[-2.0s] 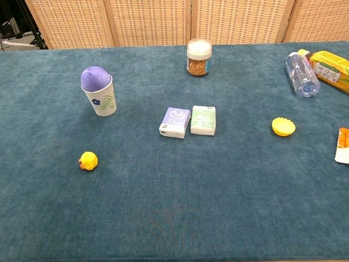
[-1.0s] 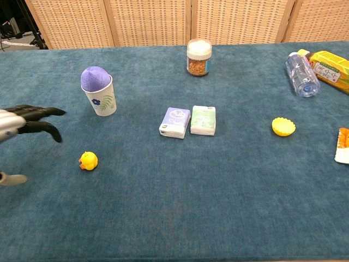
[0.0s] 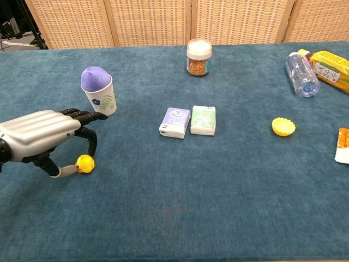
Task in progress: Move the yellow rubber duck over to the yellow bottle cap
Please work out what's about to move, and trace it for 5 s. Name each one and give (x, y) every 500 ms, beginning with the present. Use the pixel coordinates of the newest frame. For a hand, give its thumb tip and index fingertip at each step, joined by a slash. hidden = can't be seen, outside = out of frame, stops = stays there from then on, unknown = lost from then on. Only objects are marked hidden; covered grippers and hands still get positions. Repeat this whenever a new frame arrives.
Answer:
yellow rubber duck: (86, 164) (126, 142) (185, 144) (218, 160) (221, 166) stops
left robot hand: (76, 168)/(91, 156) (116, 146)/(132, 133) (176, 147)/(193, 135) (210, 162)/(226, 152) (204, 159)/(231, 134) (189, 129)/(237, 79) (73, 47)/(117, 0) outside outside outside outside
right robot hand: outside outside outside outside outside outside outside (348, 123)/(339, 70) (271, 174)/(232, 131) (218, 175)/(191, 149) (222, 172)/(199, 153)

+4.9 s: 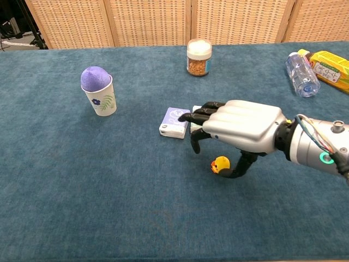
yellow rubber duck: (221, 166) (221, 166) (221, 166) (220, 152) (258, 122) (280, 113) (287, 117) (287, 120) (285, 124) stops
right robot hand: (220, 172)/(197, 152) (228, 172)/(207, 153) (228, 173)/(215, 159) (227, 159)/(215, 144) (264, 128)/(254, 114) (285, 119)/(275, 106) (292, 124)/(282, 111) (292, 126)/(282, 113) (294, 124)/(282, 112) (301, 110)/(285, 93) outside

